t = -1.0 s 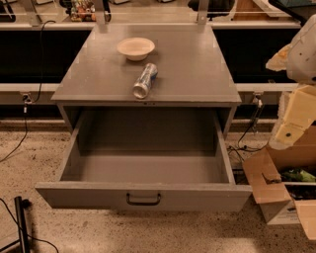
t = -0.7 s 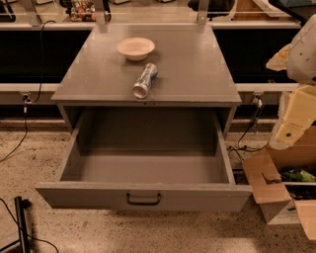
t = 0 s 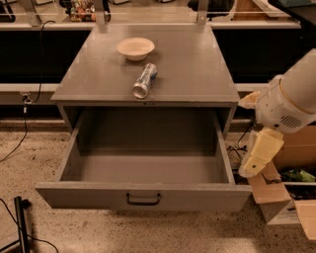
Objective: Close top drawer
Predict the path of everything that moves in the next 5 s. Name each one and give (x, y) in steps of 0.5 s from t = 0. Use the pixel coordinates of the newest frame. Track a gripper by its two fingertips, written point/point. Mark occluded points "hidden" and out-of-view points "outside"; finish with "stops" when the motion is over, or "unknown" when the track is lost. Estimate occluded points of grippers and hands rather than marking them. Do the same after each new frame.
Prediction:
robot gripper: (239, 103)/(242, 173) (222, 139)/(223, 182) (215, 161)/(215, 176) (207, 176)/(208, 180) (186, 207)/(186, 210) (179, 221)/(179, 224) (178, 224)/(178, 228) (176, 226)/(176, 230) (174, 224)/(175, 227) (175, 217)/(175, 220) (176, 210)/(176, 212)

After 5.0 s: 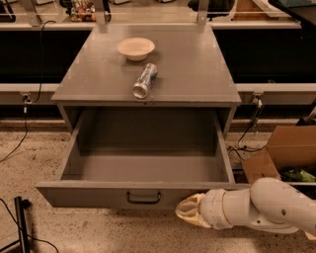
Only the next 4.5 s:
gray drawer with black handle: (145, 159) (145, 158) (145, 154) (146, 148) (146, 143) (147, 137) (147, 132) (147, 130) stops
robot gripper: (176, 210)/(176, 212) (177, 208)/(177, 211) (175, 200)/(175, 203) (172, 190)/(172, 193) (169, 180)/(169, 183) (168, 168)/(168, 171) (168, 159)/(168, 162) (169, 153)/(169, 155) (169, 148)/(169, 151) (168, 148)/(168, 151)

